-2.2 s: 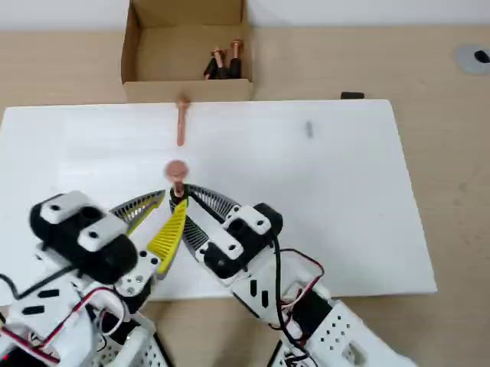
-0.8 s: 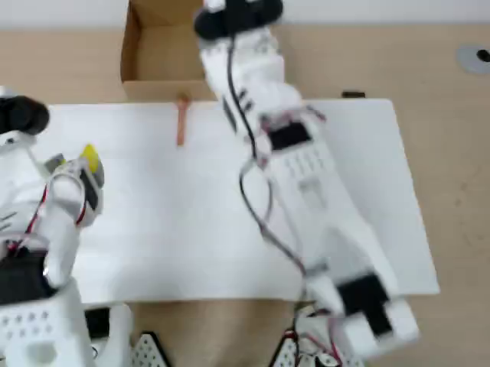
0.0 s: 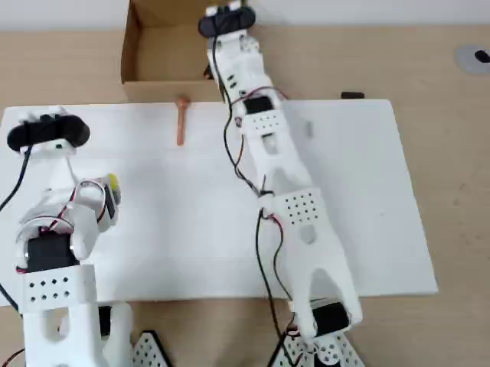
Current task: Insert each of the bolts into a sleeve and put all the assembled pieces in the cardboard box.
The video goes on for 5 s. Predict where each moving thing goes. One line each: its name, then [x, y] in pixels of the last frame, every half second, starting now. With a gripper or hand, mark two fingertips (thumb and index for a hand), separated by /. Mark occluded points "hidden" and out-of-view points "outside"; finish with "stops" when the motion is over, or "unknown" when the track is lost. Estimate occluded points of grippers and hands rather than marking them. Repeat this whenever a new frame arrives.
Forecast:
copper bolt: [181, 121] [181, 121] [181, 121] [181, 121] [181, 121] [181, 121] [181, 121] [180, 122] [172, 131] [162, 146] [151, 161]
left gripper: [84, 180]/[112, 174] [92, 192]/[118, 188] [96, 165]/[122, 160] [136, 108]/[159, 105] [167, 106]/[190, 104] [167, 108]/[190, 106] [170, 113]/[190, 112] [172, 114]/[187, 112] [167, 119]/[177, 118] [153, 132]/[164, 131] [139, 146]/[152, 144]
right gripper: [229, 67]/[244, 63] [227, 66]/[248, 60] [228, 63]/[251, 59] [322, 77]/[346, 77] [414, 105]/[436, 112] [429, 115]/[450, 122] [429, 115]/[450, 122] [429, 115]/[450, 122] [408, 124]/[430, 130] [357, 148]/[380, 148] [305, 172]/[330, 167]

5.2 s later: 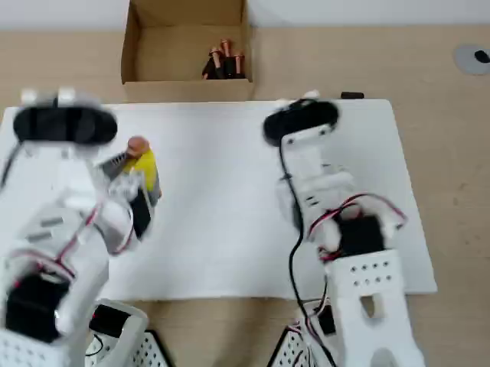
copper bolt: [146, 167] [150, 209] [143, 216] stops
black sleeve: [352, 96] [352, 96] [352, 96] [352, 96] [352, 96] [352, 96] [352, 96] [355, 93] [326, 115] [288, 154] [284, 166]
left gripper: [133, 151]/[147, 150] [141, 196]/[152, 195] [133, 205]/[144, 202] stops
right gripper: [285, 182]/[310, 174] [258, 198]/[285, 188] [260, 218]/[285, 207] [261, 225]/[287, 214] [262, 227]/[287, 217] stops
human hand: outside outside outside outside outside outside outside [358, 113]/[354, 87] [322, 123]/[315, 108] outside outside

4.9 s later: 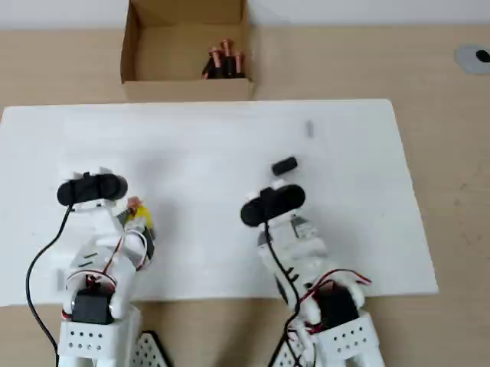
copper bolt: [141, 218] [141, 218] [141, 218] [141, 218] [141, 218] [141, 218] [141, 218] [141, 218] [141, 218] [141, 218] [142, 199]
left gripper: [130, 207]/[142, 205] [130, 207]/[142, 205] [130, 207]/[142, 205] [130, 207]/[142, 205] [130, 207]/[142, 205] [130, 207]/[142, 205] [130, 207]/[142, 205] [130, 207]/[142, 205] [130, 207]/[142, 205] [130, 207]/[142, 205] [131, 187]/[143, 184]
right gripper: [263, 229]/[287, 219] [263, 229]/[287, 219] [264, 230]/[288, 218] [269, 226]/[292, 208] [279, 198]/[294, 175] [279, 193]/[285, 161] [283, 181]/[283, 153] [288, 174]/[283, 152] [287, 174]/[282, 157] [283, 168]/[279, 154] [270, 144]/[275, 131]

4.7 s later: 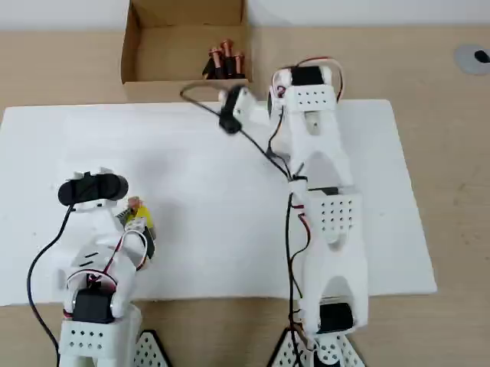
copper bolt: [141, 218] [142, 186] [111, 154] [127, 171] [139, 175] [148, 179] [154, 180] [162, 186] [186, 178] [213, 165] hidden
black sleeve: [279, 151] hidden [227, 179] [167, 205] [167, 206] [167, 208] [167, 209] [175, 198] [194, 182] [215, 165] hidden
left gripper: [130, 207]/[142, 205] [132, 174]/[143, 171] [91, 146]/[110, 141] [106, 161]/[122, 154] [120, 162]/[137, 159] [130, 164]/[148, 162] [136, 166]/[153, 164] [145, 179]/[162, 176] [134, 182]/[157, 180] [119, 182]/[149, 182] [101, 187]/[132, 183]
right gripper: [280, 158]/[276, 144] [263, 135]/[273, 123] [221, 185]/[234, 173] [161, 213]/[173, 196] [160, 214]/[172, 197] [160, 216]/[171, 198] [162, 219]/[170, 200] [170, 207]/[180, 190] [188, 189]/[200, 175] [207, 169]/[223, 158] [224, 83]/[239, 78]

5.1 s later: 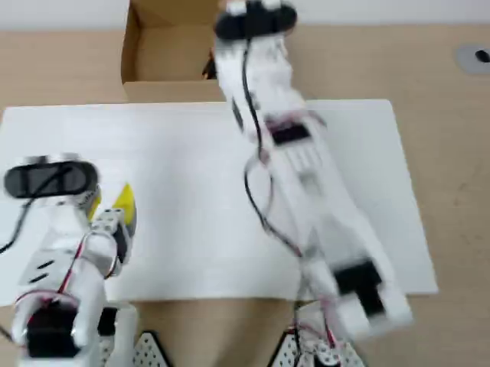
left gripper: [97, 188]/[128, 183] [115, 216]/[142, 214] [117, 218]/[144, 217] [119, 224]/[145, 223] stops
right gripper: [227, 63]/[242, 58] [219, 79]/[234, 74] [214, 76]/[241, 68] [231, 77]/[260, 71] [300, 95]/[329, 93] [305, 191]/[333, 189] [299, 216]/[327, 213] [298, 219]/[326, 217] stops

